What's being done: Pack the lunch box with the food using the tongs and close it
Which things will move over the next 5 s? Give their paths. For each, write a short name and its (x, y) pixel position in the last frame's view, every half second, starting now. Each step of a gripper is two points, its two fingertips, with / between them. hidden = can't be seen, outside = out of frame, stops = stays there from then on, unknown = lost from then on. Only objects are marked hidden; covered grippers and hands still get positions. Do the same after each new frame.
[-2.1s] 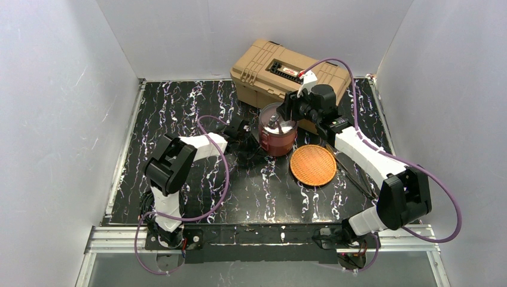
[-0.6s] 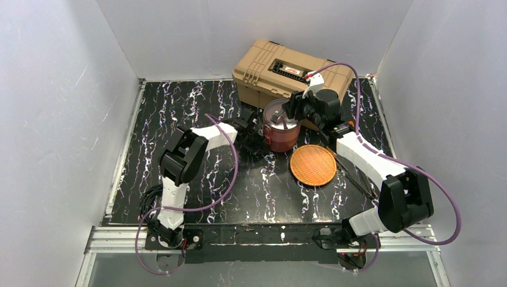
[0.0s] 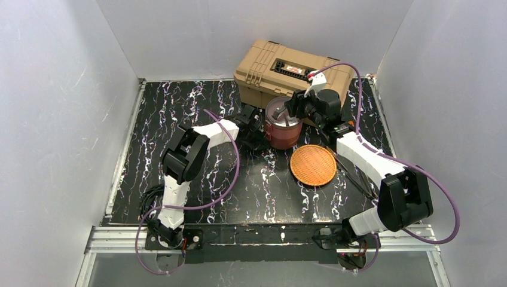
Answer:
red cylindrical lunch box with clear lid: (283, 123) (284, 127) (284, 128) (284, 128) (284, 128) (284, 128) (284, 129) (284, 130) (284, 132) (288, 132) (290, 131)
robot's left gripper: (268, 145)/(268, 145) (259, 125)/(260, 123) (251, 124)/(259, 119) (255, 118)/(266, 115) (272, 104)/(284, 107) (289, 106)/(297, 112) (285, 111)/(291, 117) (287, 117)/(289, 121) (281, 123)/(283, 127) (291, 119)/(292, 124) (292, 118)/(294, 122)
robot's right gripper: (285, 106)/(295, 104) (288, 111)/(299, 110) (288, 116)/(304, 117) (297, 120)/(313, 121) (303, 112)/(317, 114) (320, 112)/(335, 115) (318, 119)/(332, 122) (313, 125)/(325, 127) (306, 119)/(319, 122) (314, 112)/(322, 114) (317, 120)/(324, 122)

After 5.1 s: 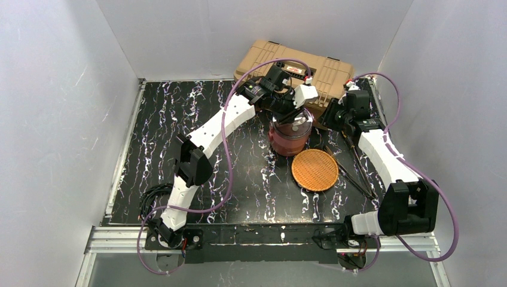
robot's right gripper: (318, 119)/(325, 121) (312, 124)/(318, 126) (315, 120)/(325, 121) (313, 117)/(322, 116) (312, 119)/(319, 118) (310, 119)/(317, 118) (309, 118)/(314, 117) (308, 118)/(310, 118) (306, 118)/(306, 118) (304, 118)/(304, 118) (300, 119)/(300, 119)

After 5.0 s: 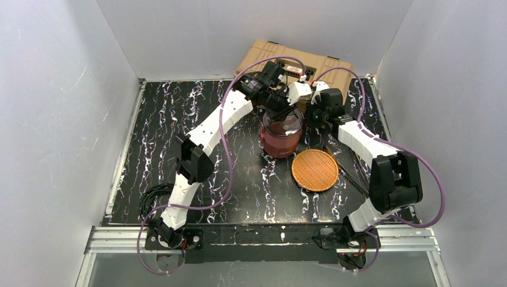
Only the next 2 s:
robot's left gripper: (285, 119)/(286, 123) (282, 120)/(283, 123) (280, 118)/(281, 122) (283, 113)/(287, 121) (269, 106)/(285, 119)
robot's right gripper: (300, 119)/(300, 119) (297, 120)/(297, 120) (302, 123)/(303, 123) (307, 122)/(314, 122) (319, 118)/(341, 122)

